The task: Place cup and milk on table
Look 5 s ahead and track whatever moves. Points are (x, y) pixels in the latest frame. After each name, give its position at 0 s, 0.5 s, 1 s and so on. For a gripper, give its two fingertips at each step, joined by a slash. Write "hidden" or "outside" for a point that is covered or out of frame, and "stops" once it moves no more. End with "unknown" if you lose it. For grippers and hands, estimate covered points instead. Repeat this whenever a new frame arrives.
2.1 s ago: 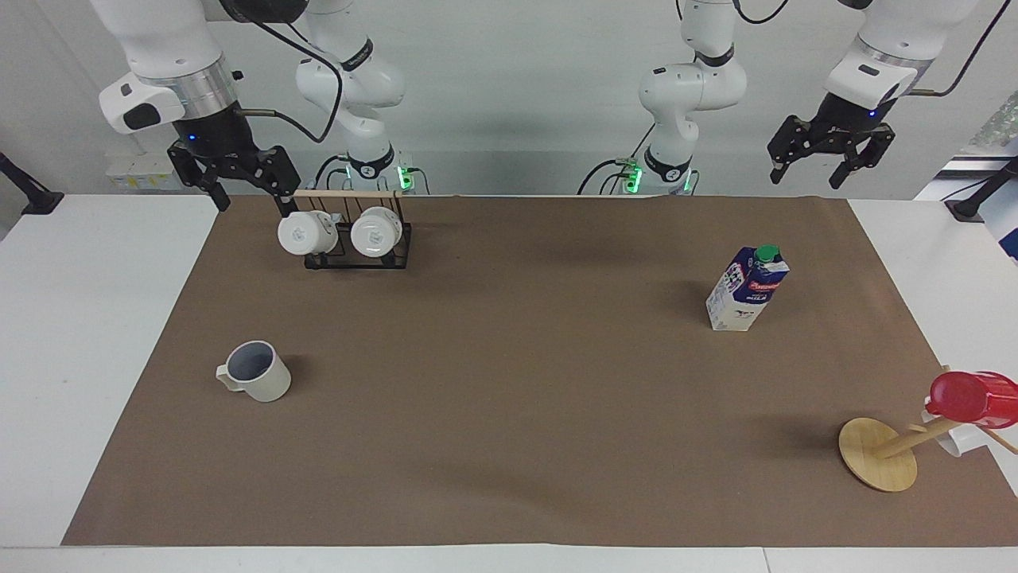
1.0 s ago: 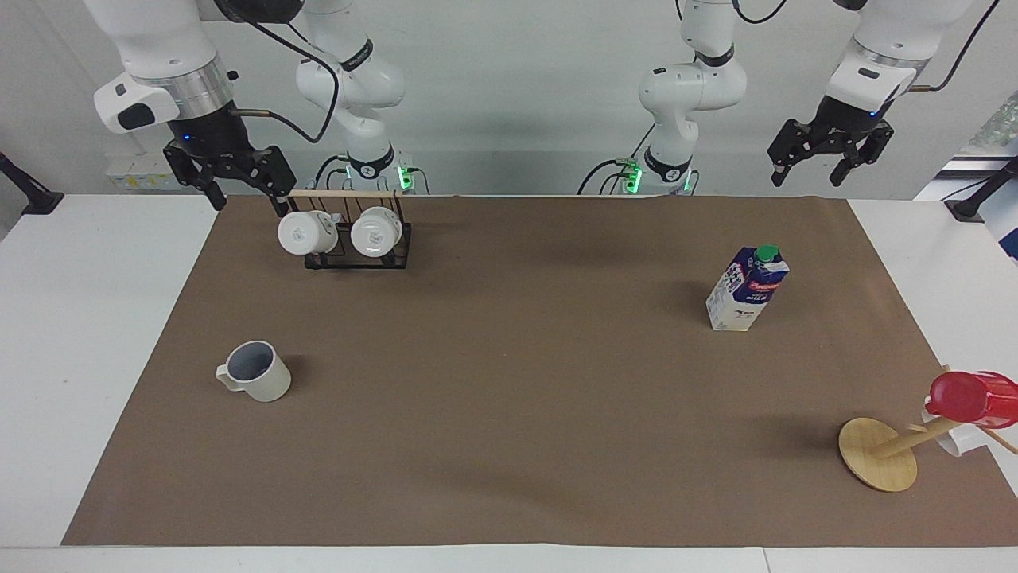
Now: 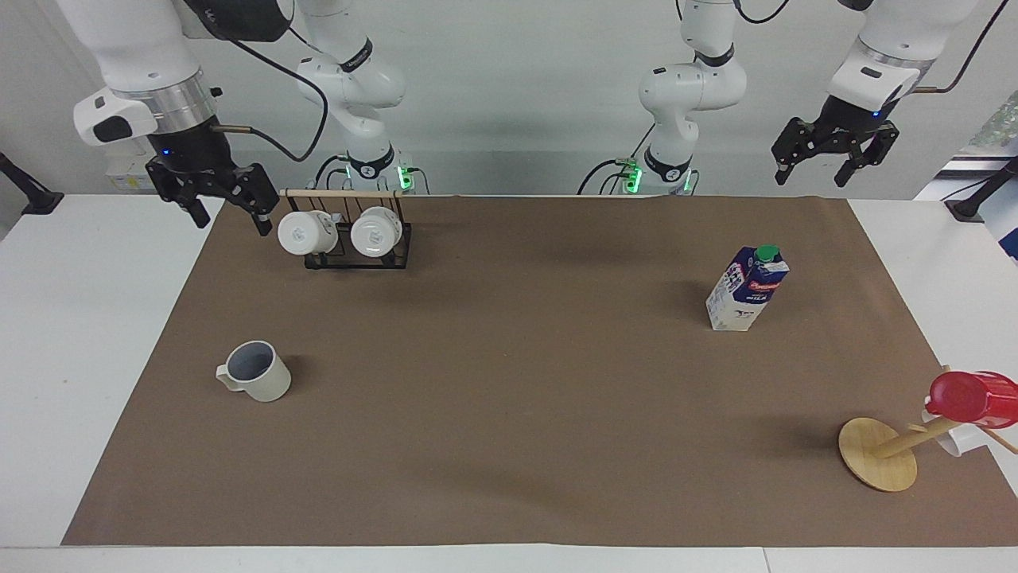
white mug with dark interior: (256, 371) (256, 371) (256, 371) (256, 371) (256, 371) (255, 374) (254, 378) (281, 357) (376, 317) (467, 281) (522, 271)
blue and white milk carton: (746, 290) (746, 290) (746, 290) (746, 290) (746, 290) (746, 290) (747, 290) (750, 288) (759, 278) (765, 263) (754, 255)
robot's left gripper: (785, 182)/(840, 183) (785, 182)/(841, 182) (774, 195)/(828, 196) (758, 236)/(808, 238) (747, 258)/(796, 261) (742, 271)/(789, 275) (748, 274)/(781, 277) (751, 275)/(777, 277) (763, 263)/(785, 265) (776, 239)/(799, 240) (762, 233)/(785, 233)
robot's right gripper: (204, 227)/(262, 234) (207, 296)/(262, 303) (228, 336)/(279, 339) (242, 364)/(289, 366) (247, 379)/(291, 382) (252, 381)/(280, 383) (276, 384)/(278, 384) (301, 355)/(303, 355) (403, 323)/(406, 324) (498, 283)/(501, 284) (547, 275)/(549, 276)

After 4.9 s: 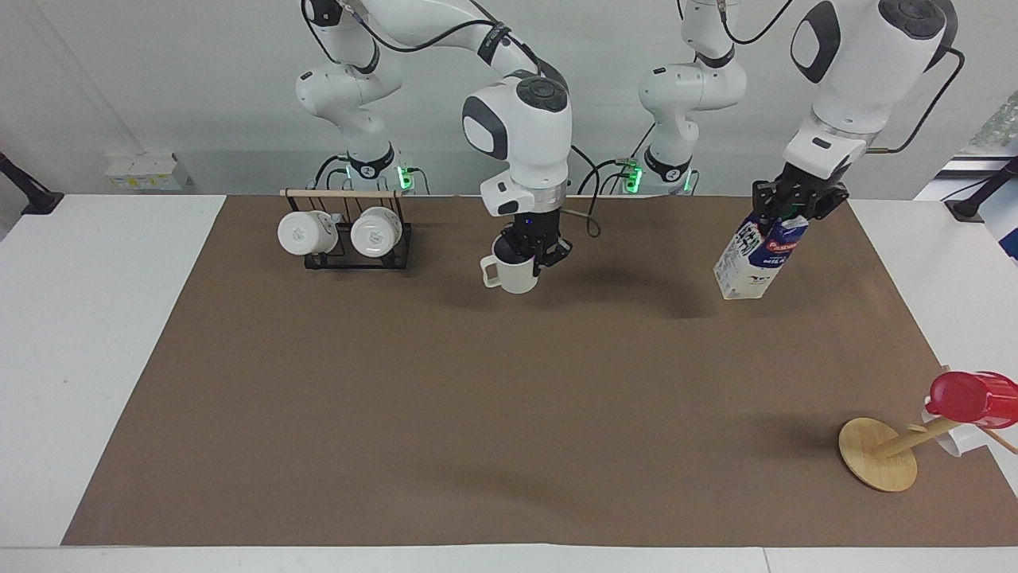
white mug with dark interior: (512, 266) (558, 287) (561, 290) stops
blue and white milk carton: (760, 255) (730, 255) (696, 258) (686, 256) (683, 256) (666, 256) (647, 265) (644, 279) stops
robot's left gripper: (767, 233)/(790, 233) (739, 233)/(761, 232) (706, 235)/(726, 231) (693, 233)/(712, 230) (693, 233)/(712, 230) (670, 234)/(690, 232) (649, 248)/(669, 246) (646, 264)/(666, 262) stops
robot's right gripper: (534, 274)/(536, 275) (582, 296)/(584, 297) (583, 300)/(585, 301) (572, 297)/(591, 305) (544, 278)/(585, 295) (422, 234)/(467, 254) (299, 195)/(348, 211) (258, 186)/(315, 194) (245, 173)/(304, 180) stops

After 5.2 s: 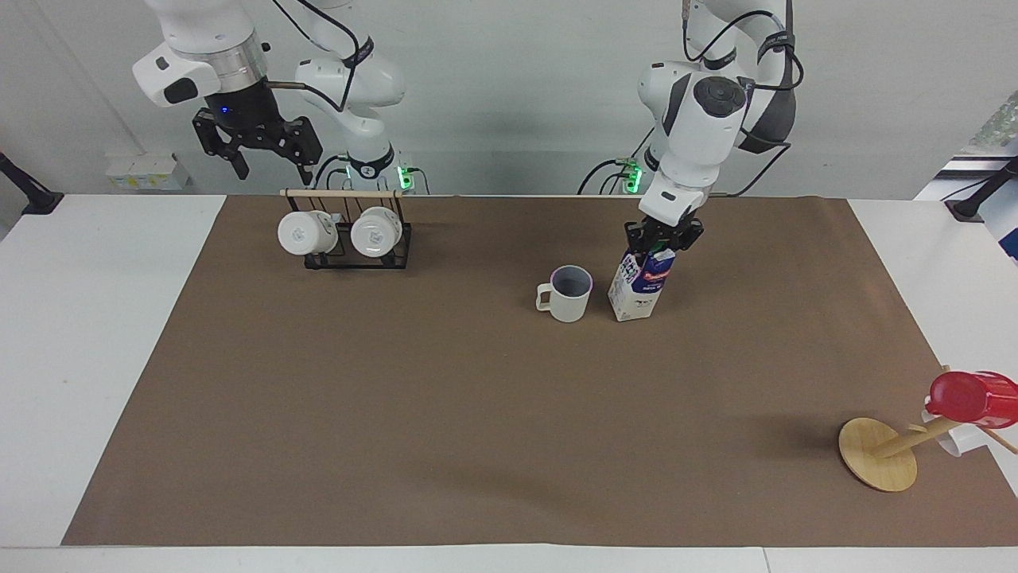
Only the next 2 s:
robot's left gripper: (641, 266)/(661, 264) (634, 266)/(669, 263) (631, 252)/(677, 249) (684, 211)/(736, 209) (723, 185)/(778, 184)

